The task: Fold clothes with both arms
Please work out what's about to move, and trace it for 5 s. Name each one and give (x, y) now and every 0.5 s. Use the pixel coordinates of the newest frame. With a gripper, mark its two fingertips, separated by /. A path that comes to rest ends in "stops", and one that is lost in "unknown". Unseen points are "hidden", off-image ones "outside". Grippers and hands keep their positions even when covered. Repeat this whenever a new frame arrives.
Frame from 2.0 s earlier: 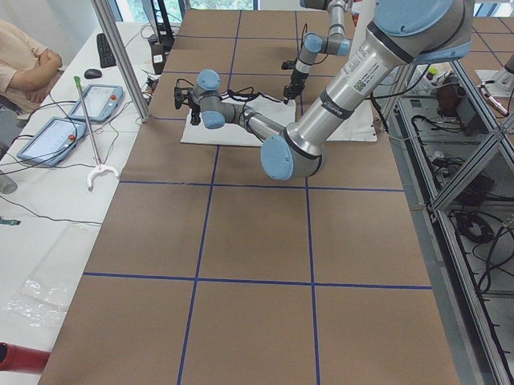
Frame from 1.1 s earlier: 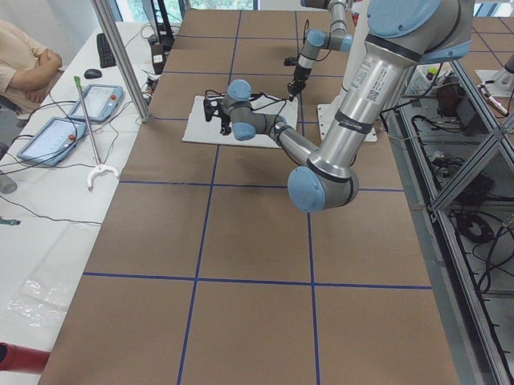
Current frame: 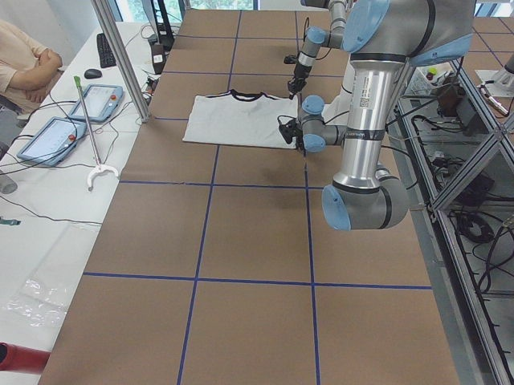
robot's left gripper: (297, 149)/(290, 137) (295, 144)/(292, 140) (298, 148)/(291, 138) (297, 149)/(291, 138) (297, 149)/(291, 139) (294, 146)/(291, 141) (294, 138)/(294, 137) (312, 114)/(311, 114) (289, 104)/(289, 103) (251, 114)/(251, 114) (226, 125)/(226, 124)
robot's right gripper: (291, 100)/(291, 100) (291, 100)/(291, 100) (291, 100)/(291, 100) (291, 100)/(291, 100) (291, 100)/(291, 100) (291, 100)/(291, 100) (291, 98)/(291, 98) (296, 87)/(296, 87) (275, 75)/(276, 75) (248, 81)/(248, 81) (227, 93)/(228, 93)

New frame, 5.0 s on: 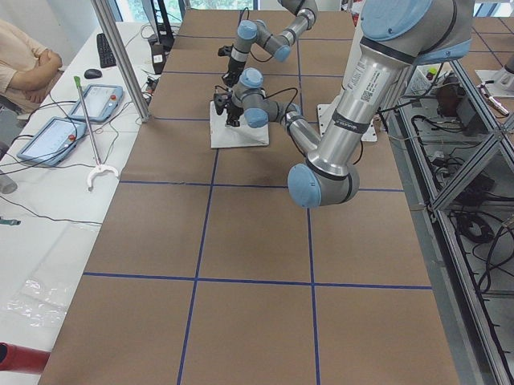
robot's left gripper: (227, 124)/(227, 124) (214, 132)/(214, 132) (199, 144)/(198, 137) (190, 151)/(191, 134) (184, 154)/(188, 136) (180, 157)/(185, 139) (180, 157)/(185, 138) (180, 156)/(185, 138) (180, 156)/(184, 137) (178, 157)/(183, 139) (164, 166)/(175, 149)
robot's right gripper: (227, 93)/(228, 93) (218, 96)/(219, 95) (204, 89)/(212, 85) (199, 76)/(208, 70) (215, 87)/(221, 84) (227, 111)/(227, 111) (230, 127)/(230, 127) (215, 122)/(215, 122) (195, 103)/(195, 103) (187, 86)/(187, 86) (196, 54)/(196, 54)

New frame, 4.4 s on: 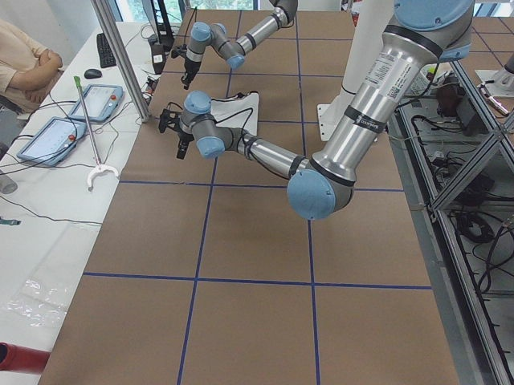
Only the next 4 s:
robot's left gripper: (179, 157)/(184, 138) (168, 163)/(177, 146) (145, 190)/(162, 173) (145, 212)/(164, 192) (173, 227)/(190, 204) (184, 236)/(199, 212) (188, 246)/(203, 222) (186, 251)/(201, 227) (185, 257)/(199, 232)
robot's right gripper: (187, 89)/(187, 89) (194, 60)/(194, 60) (207, 26)/(207, 26) (217, 6)/(218, 3) (227, 4)/outside (234, 18)/(232, 12) (239, 21)/(237, 14) (240, 22)/(240, 15) (241, 22)/(241, 15)

